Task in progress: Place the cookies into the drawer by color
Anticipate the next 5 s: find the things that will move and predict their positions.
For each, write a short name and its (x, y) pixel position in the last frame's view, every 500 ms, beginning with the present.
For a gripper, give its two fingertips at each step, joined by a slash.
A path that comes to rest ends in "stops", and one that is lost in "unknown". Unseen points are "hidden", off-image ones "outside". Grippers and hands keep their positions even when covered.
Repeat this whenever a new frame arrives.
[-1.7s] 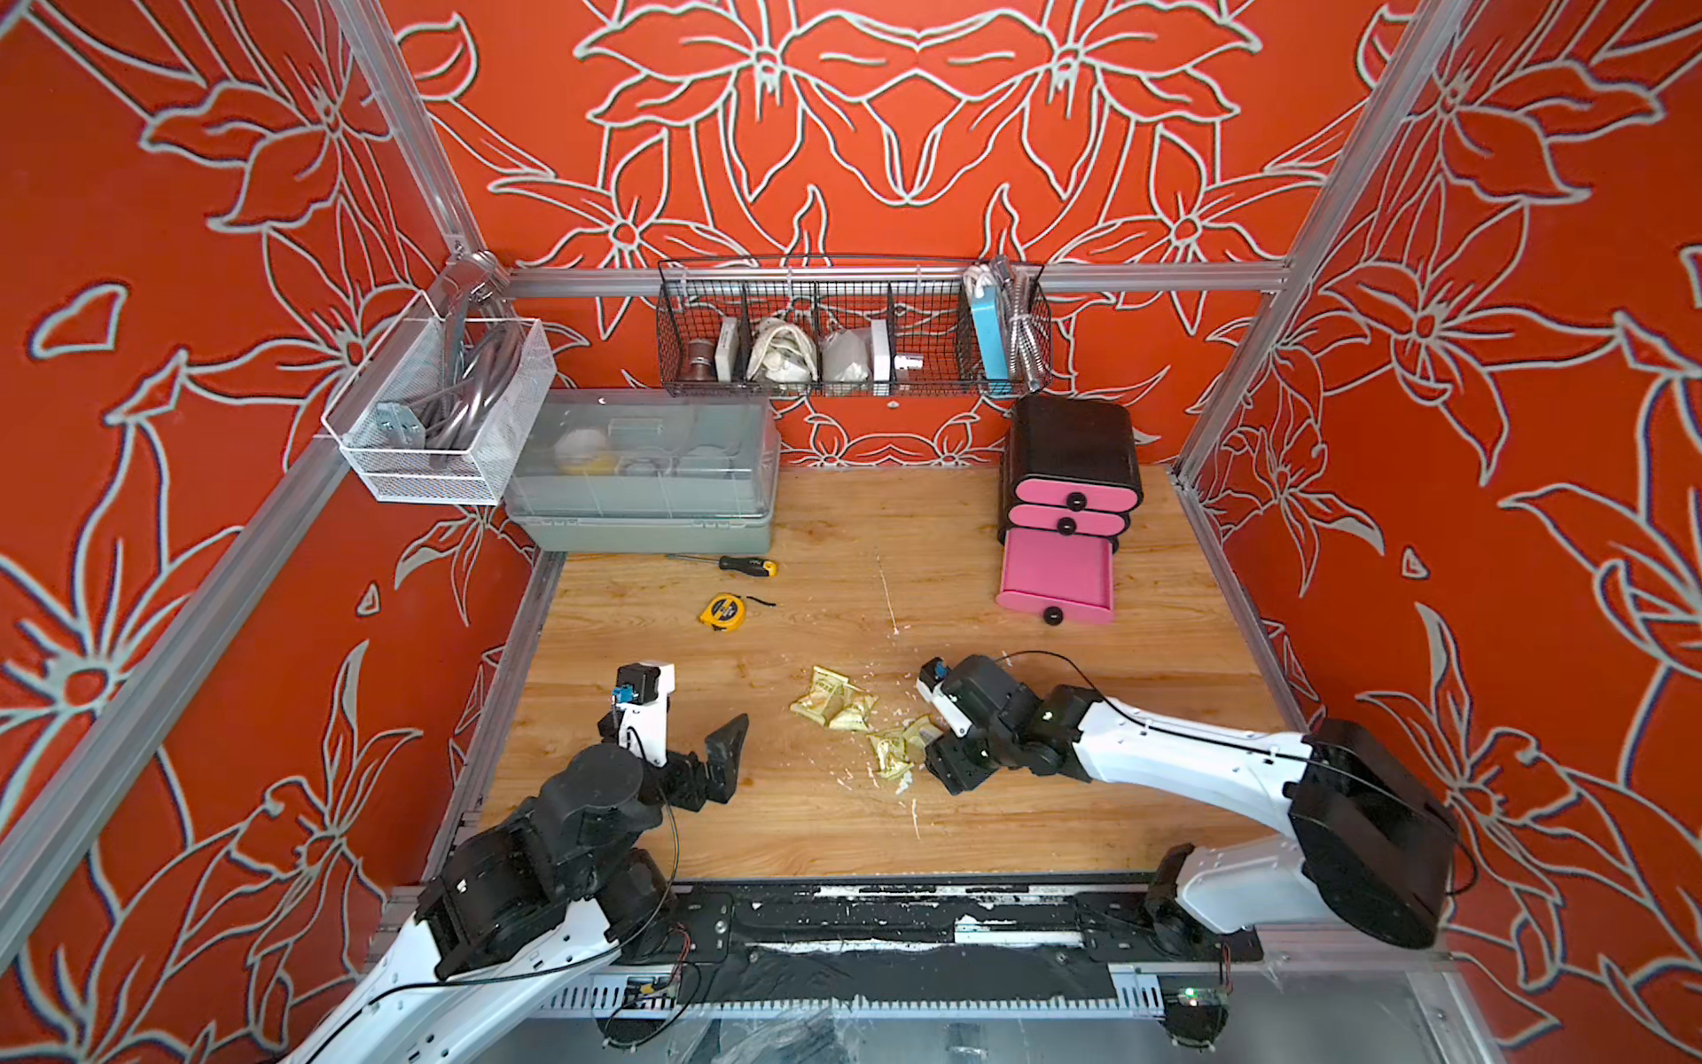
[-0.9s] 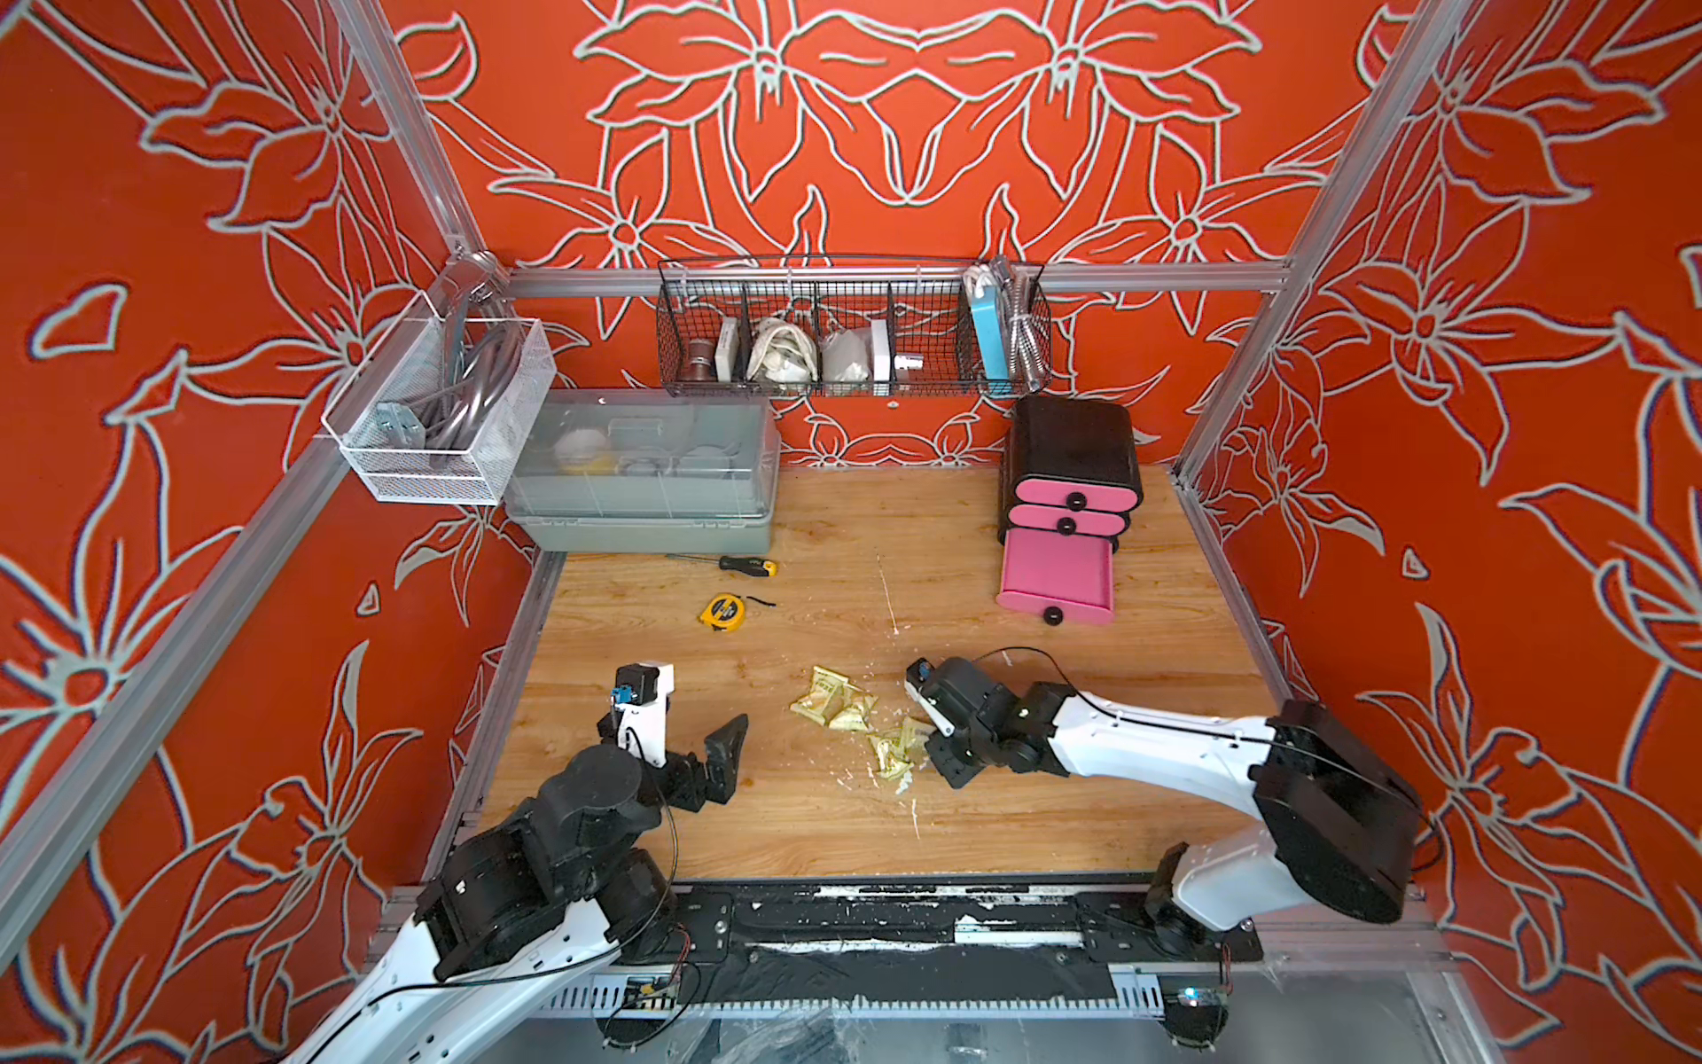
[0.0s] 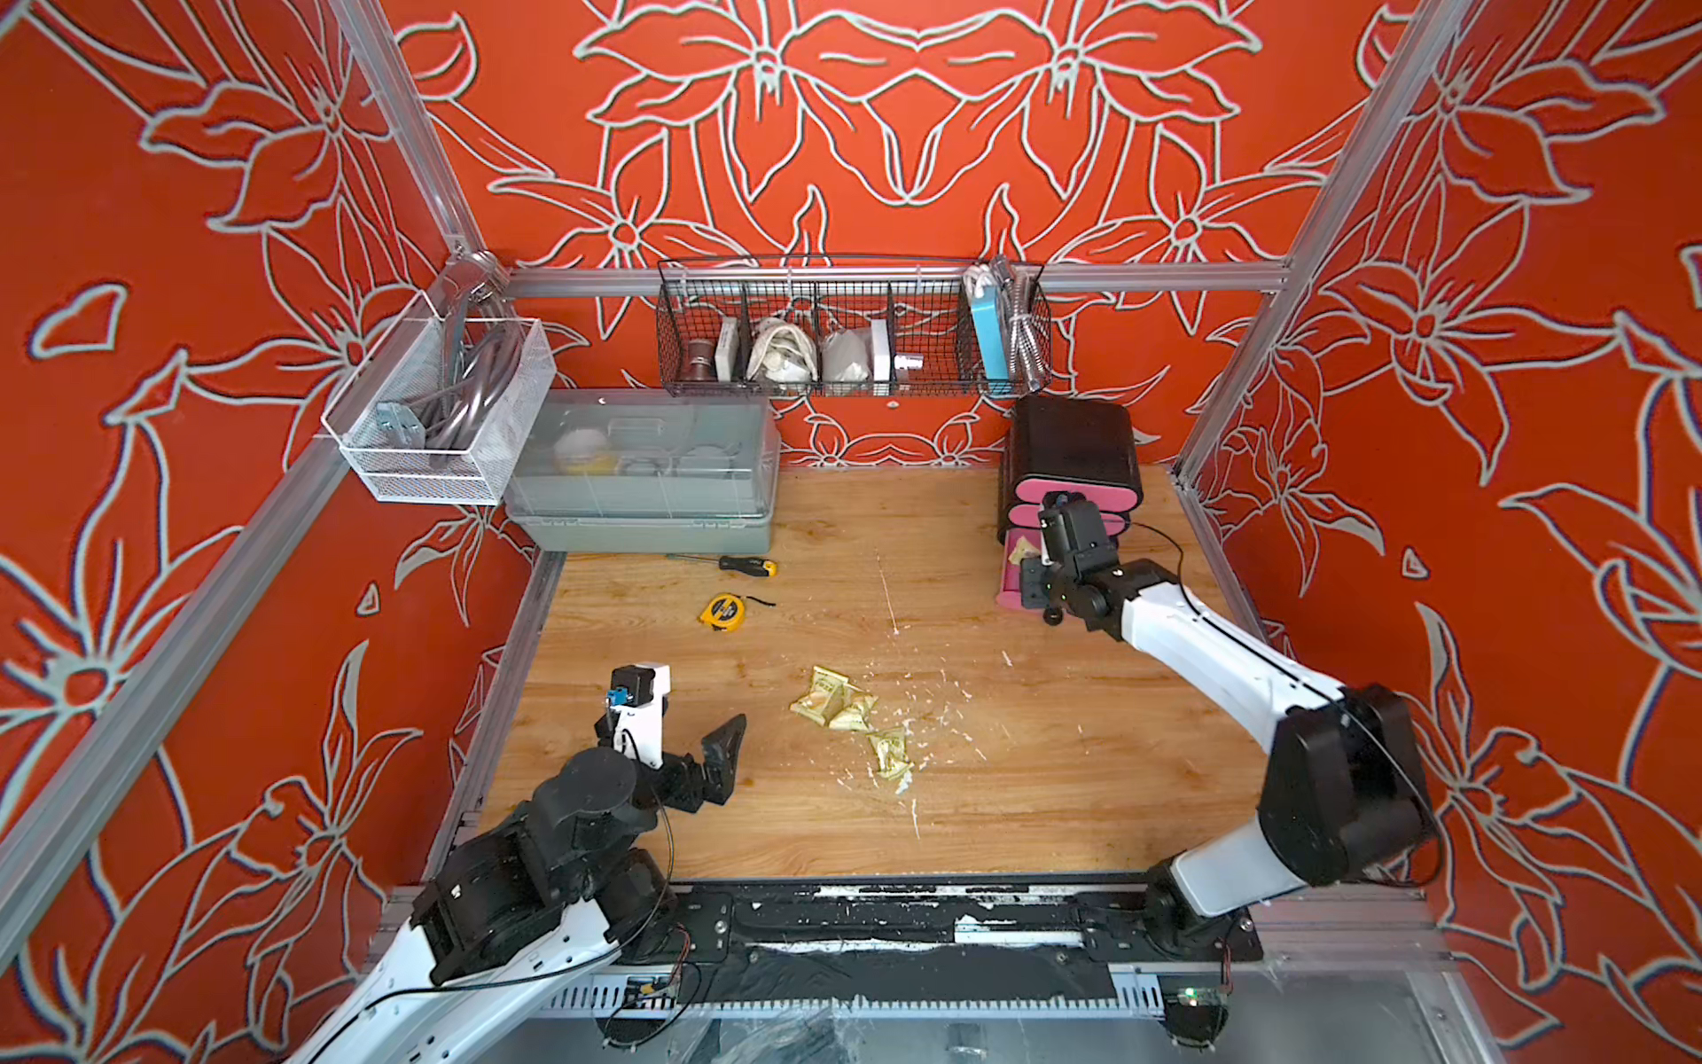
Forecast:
gold-wrapped cookie: (888, 758) (888, 758) (888, 758) (888, 758) (888, 758) (888, 755) (893, 744) (919, 686) (998, 579) hidden (1064, 583)
robot's right gripper: (1039, 575)/(1046, 575) (1040, 573)/(1048, 573) (1023, 553)/(1049, 554) (939, 635)/(961, 629) (901, 739)/(924, 736) (883, 763)/(909, 760) (894, 765)/(900, 764) (909, 710)/(912, 709) (1002, 584)/(1004, 584) (1081, 579)/(1083, 580) (1067, 581)/(1074, 582)

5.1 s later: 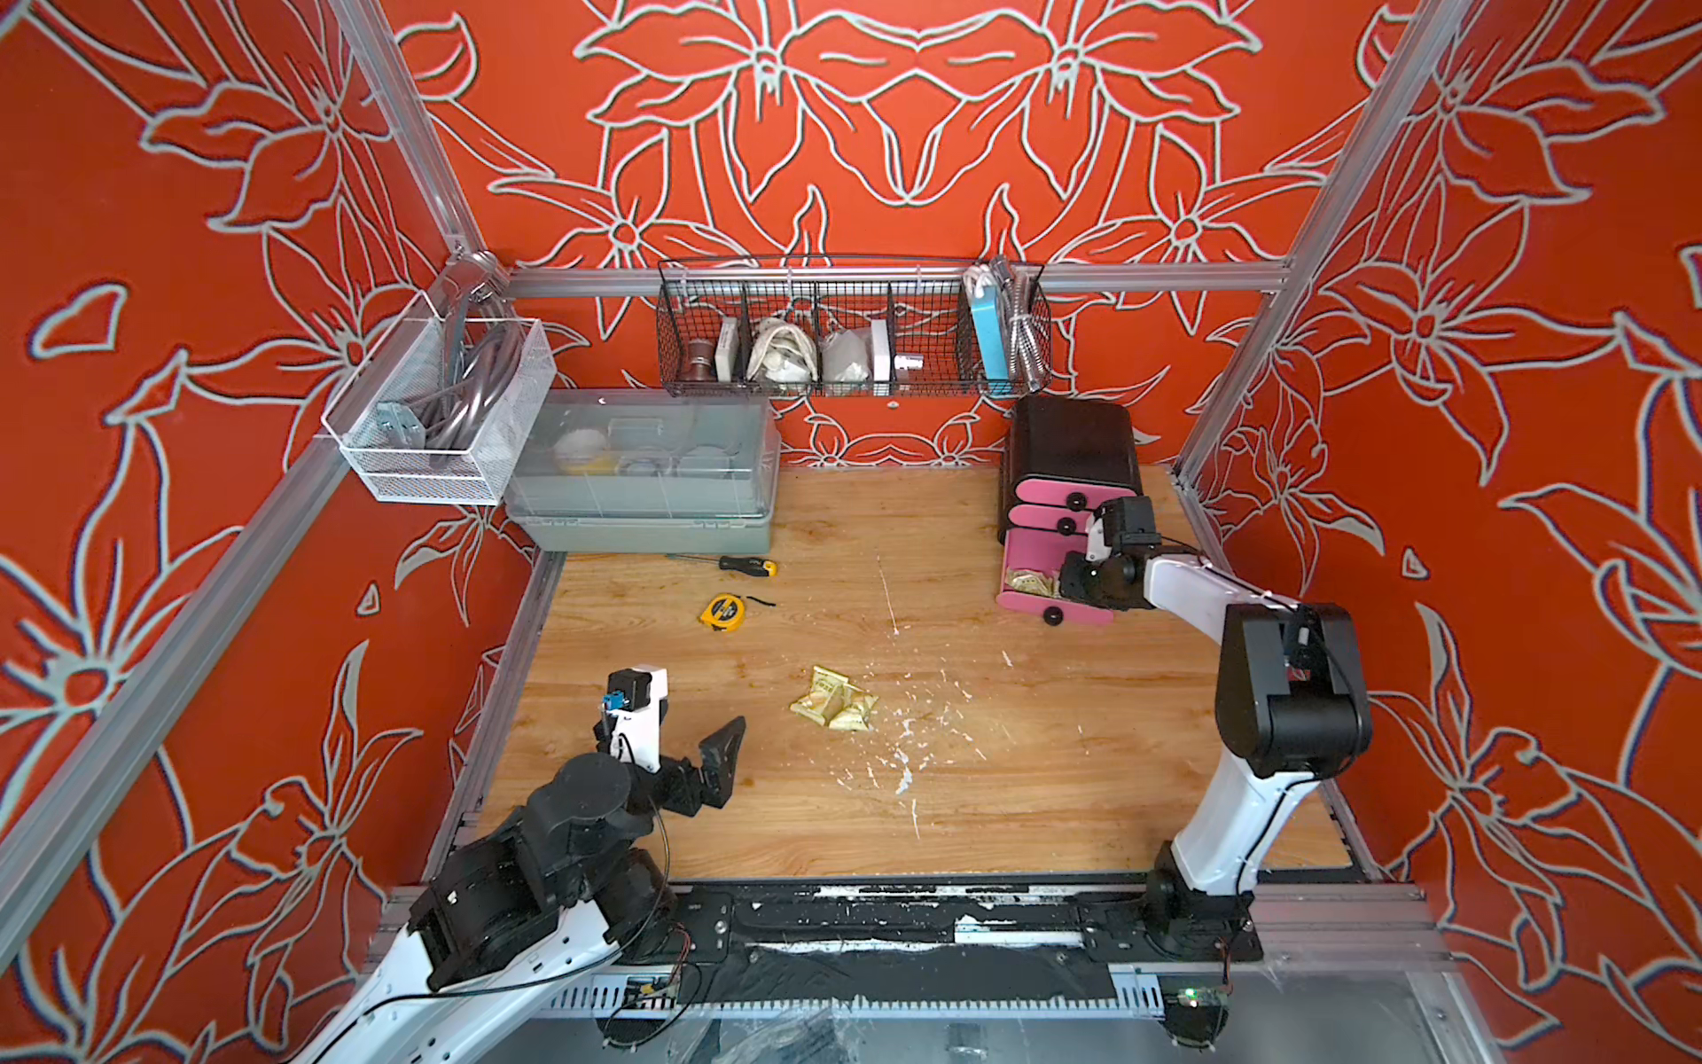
gold-wrapped cookie: (851, 710) (851, 710) (851, 710) (851, 710) (846, 708) (870, 682) (929, 626) hidden (1077, 559) hidden (1069, 564)
robot's right gripper: (1064, 584)/(1072, 587) (1072, 570)/(1097, 577) (959, 612)/(982, 611) (857, 715)/(882, 708) (848, 729)/(868, 724) (863, 734)/(865, 734) (920, 658)/(922, 657) (1046, 596)/(1048, 597) (1074, 568)/(1075, 569) (1057, 554)/(1070, 565) (1078, 540)/(1093, 552)

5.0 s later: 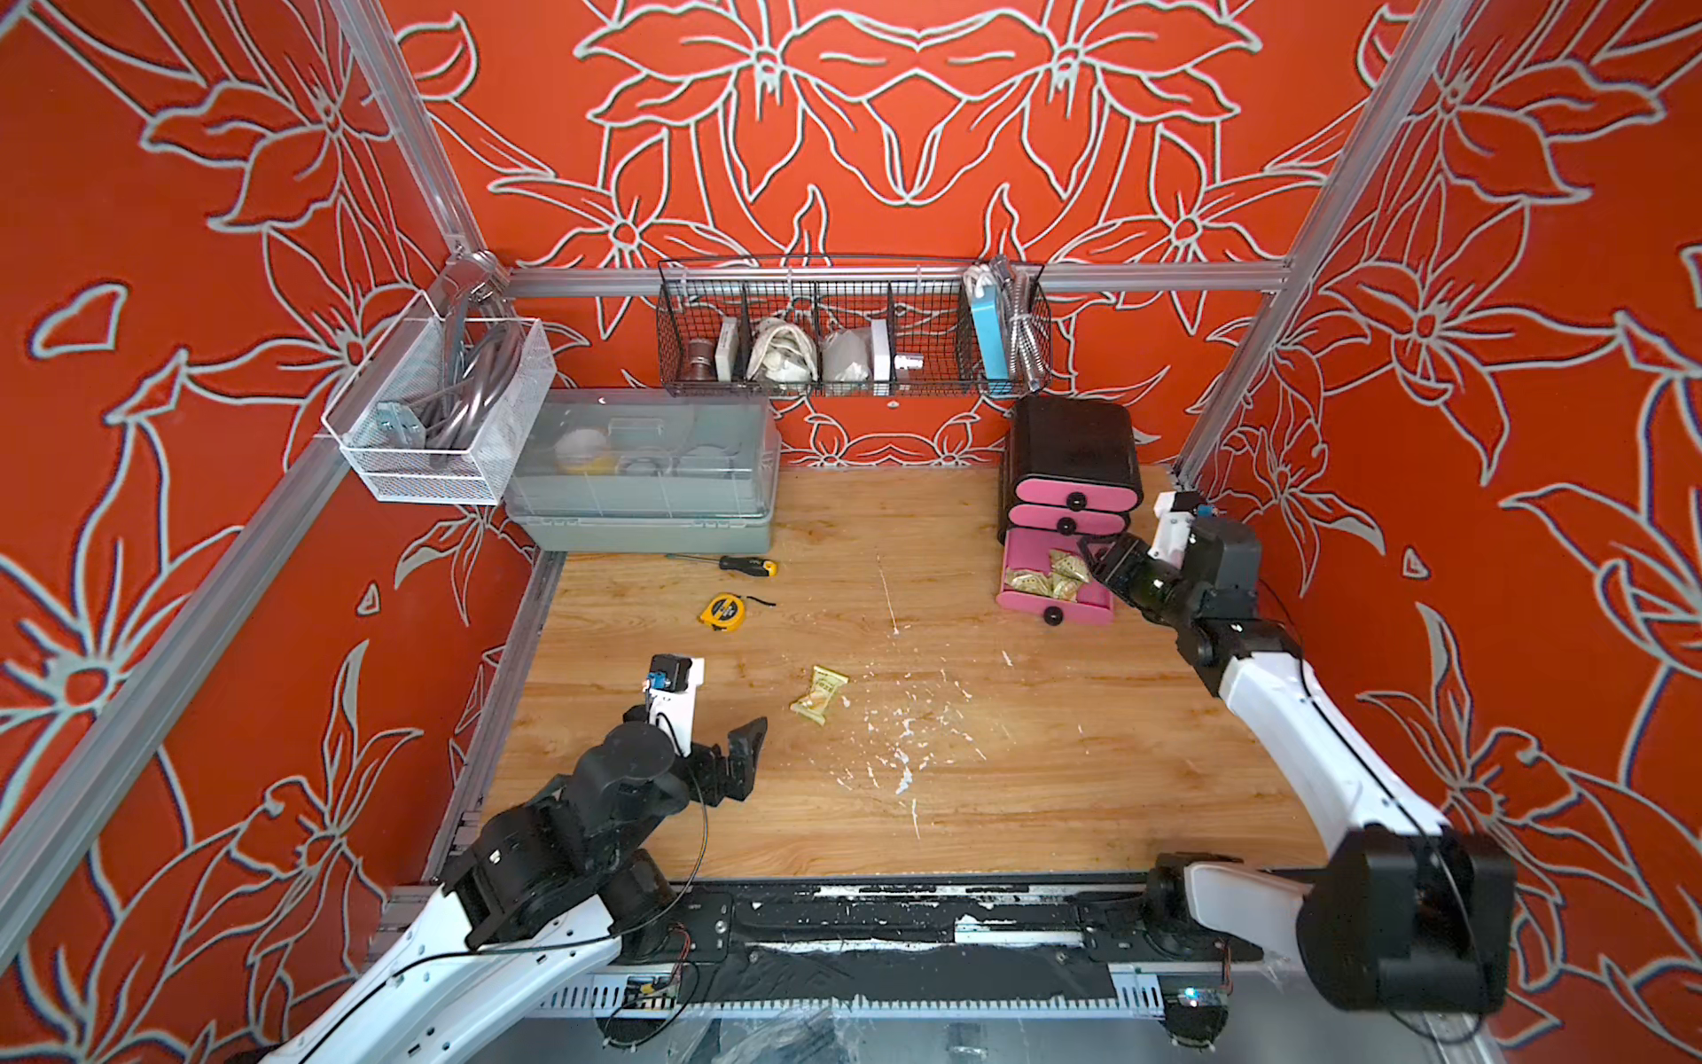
gold-wrapped cookie: (819, 694) (819, 694) hidden (819, 702) (825, 704) (938, 620) (1019, 576) (1030, 572) stops
robot's left gripper: (693, 705)/(765, 723) (753, 685)/(824, 702) (776, 660)/(842, 675) (798, 686)/(844, 699) (825, 689)/(844, 692) (945, 596)/(965, 600) (1021, 545)/(1039, 548) (1042, 518)/(1060, 522) (1030, 517)/(1063, 525) (997, 497)/(1037, 504) (868, 622)/(908, 632)
robot's right gripper: (1078, 541)/(1094, 553) (972, 706)/(987, 703) (961, 752)/(980, 741) (990, 758)/(1023, 730) (999, 751)/(1035, 725) (1053, 717)/(1102, 713) (1106, 719)/(1166, 734) (1085, 722)/(1142, 733) (1092, 723)/(1150, 735) (1086, 675)/(1141, 695) (1037, 580)/(1061, 593)

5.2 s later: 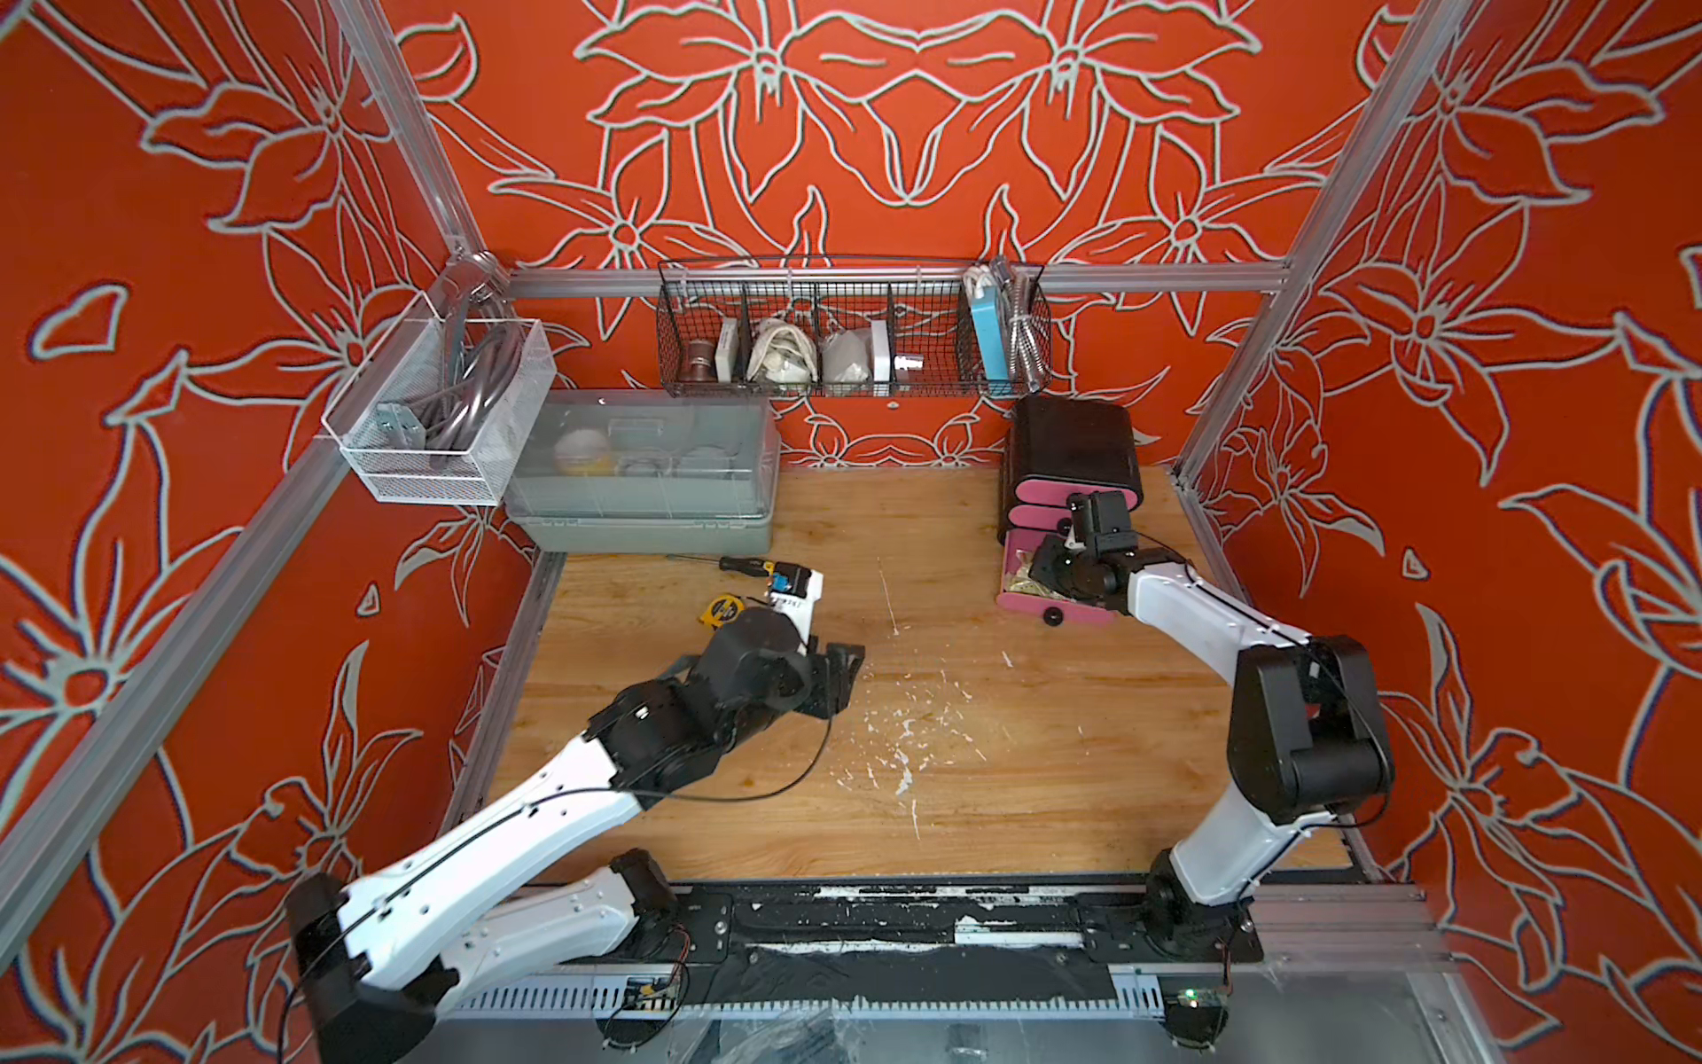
robot's left gripper: (817, 642)/(862, 652) (778, 674)/(837, 685) (781, 672)/(842, 682) (785, 682)/(845, 693) stops
robot's right gripper: (1040, 565)/(1045, 567) (1035, 572)/(1037, 572) (1046, 561)/(1051, 564) (1063, 624)/(1081, 639) (1040, 620)/(1066, 631) (1057, 613)/(1065, 616) (1056, 567)/(1063, 570) (1073, 592)/(1090, 601) (1055, 616)/(1077, 624) (1054, 602)/(1071, 609) (1056, 599)/(1083, 610)

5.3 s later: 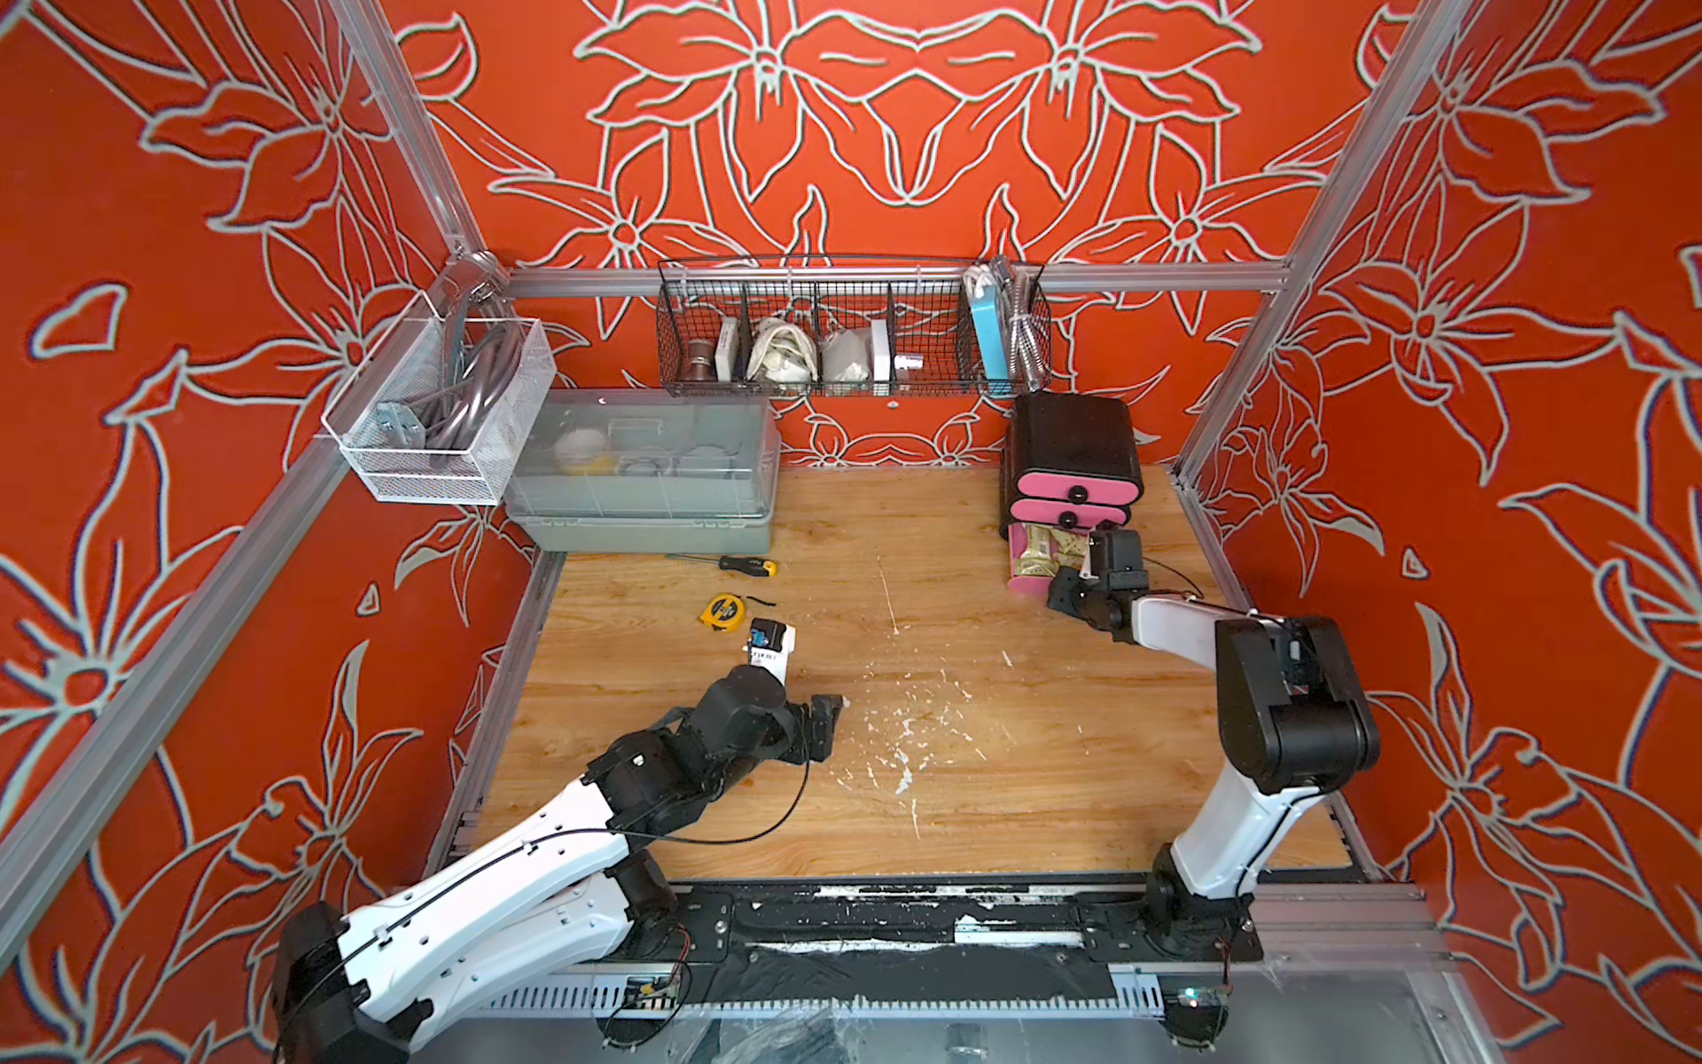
pink drawer with black knob: (1061, 556) (1061, 554) (1061, 549) (1061, 545) (1058, 530) (1058, 511) stops
robot's left gripper: (776, 688)/(840, 701) (776, 687)/(839, 701) (775, 687)/(839, 700) (775, 687)/(839, 700) (771, 688)/(835, 702) (770, 688)/(834, 702) (769, 688)/(834, 702) (773, 689)/(837, 704) (774, 691)/(839, 705) (730, 660)/(801, 676) (662, 651)/(734, 654)
robot's right gripper: (1051, 585)/(1078, 594) (1051, 591)/(1072, 598) (1051, 587)/(1071, 594) (1052, 582)/(1070, 588) (1050, 561)/(1067, 567) (1048, 537)/(1063, 546) (1082, 532)/(1092, 547) (1075, 554)/(1075, 555) (1070, 534)/(1070, 535) (1092, 537)/(1097, 550) (1155, 609)/(1197, 626)

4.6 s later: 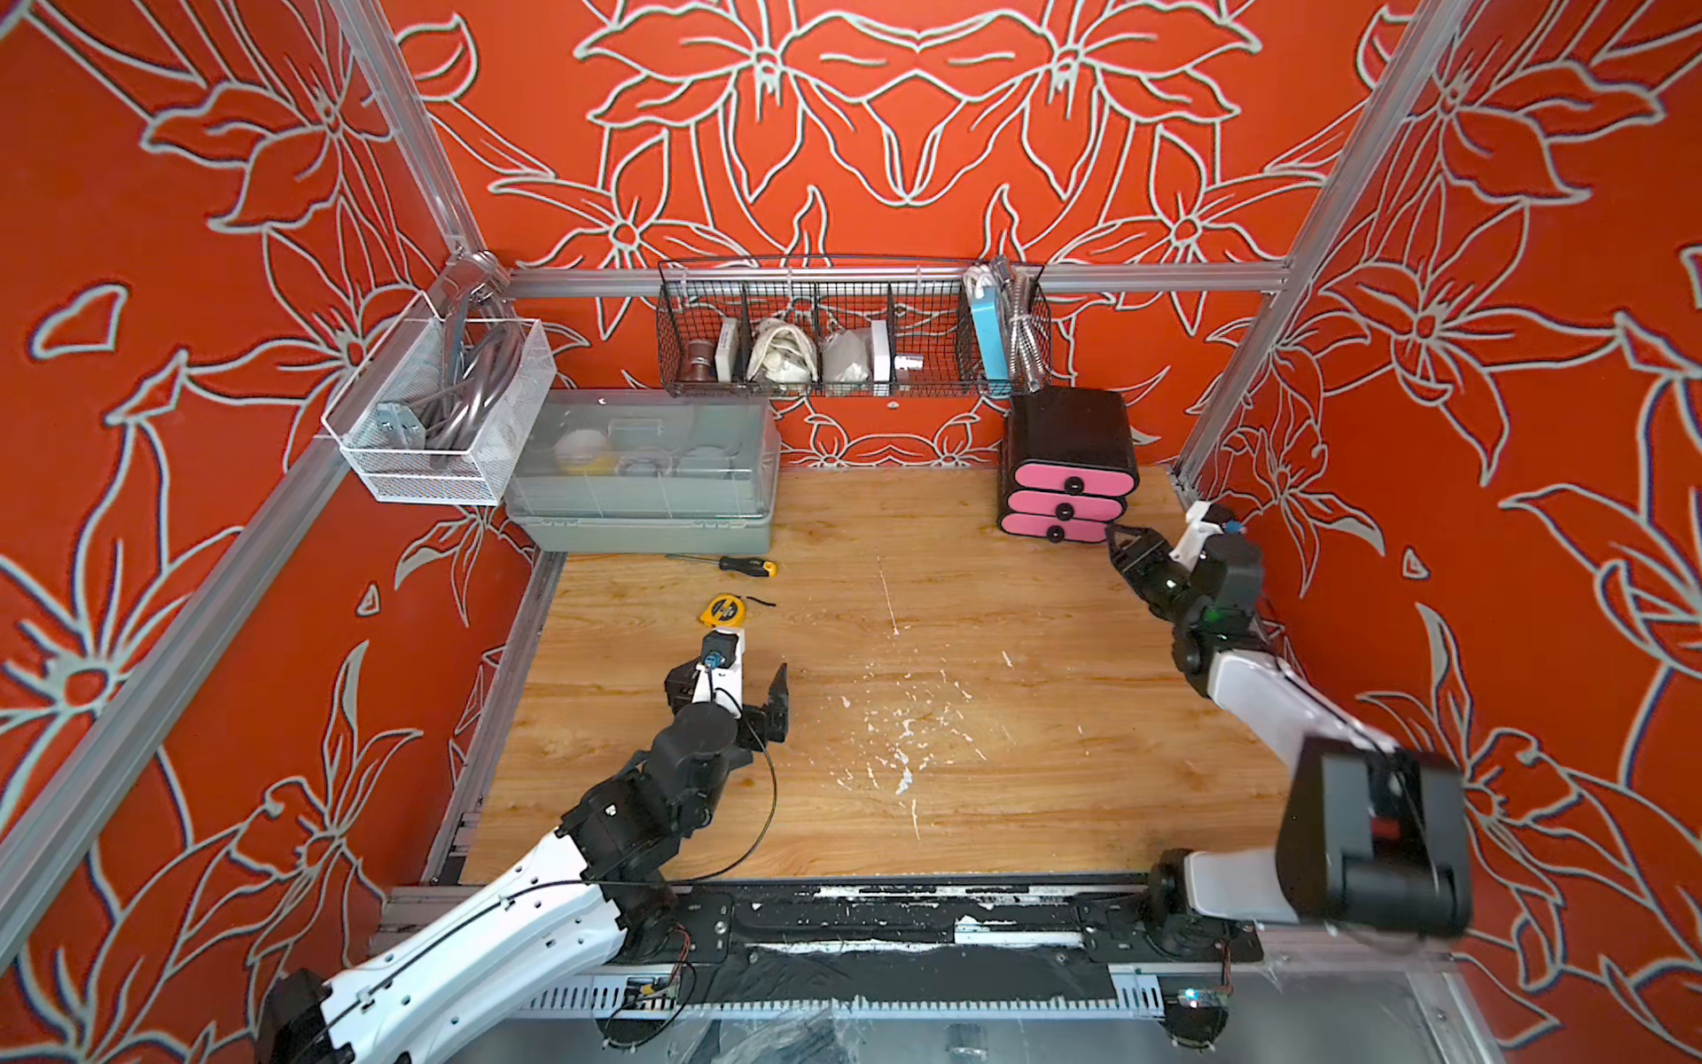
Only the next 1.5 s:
robot's left gripper: (712, 654)/(784, 667) (655, 649)/(726, 648) (657, 629)/(721, 627) (660, 632)/(723, 628)
robot's right gripper: (1110, 527)/(1123, 543) (1142, 629)/(1186, 645) (1101, 623)/(1156, 629) (1100, 622)/(1169, 629)

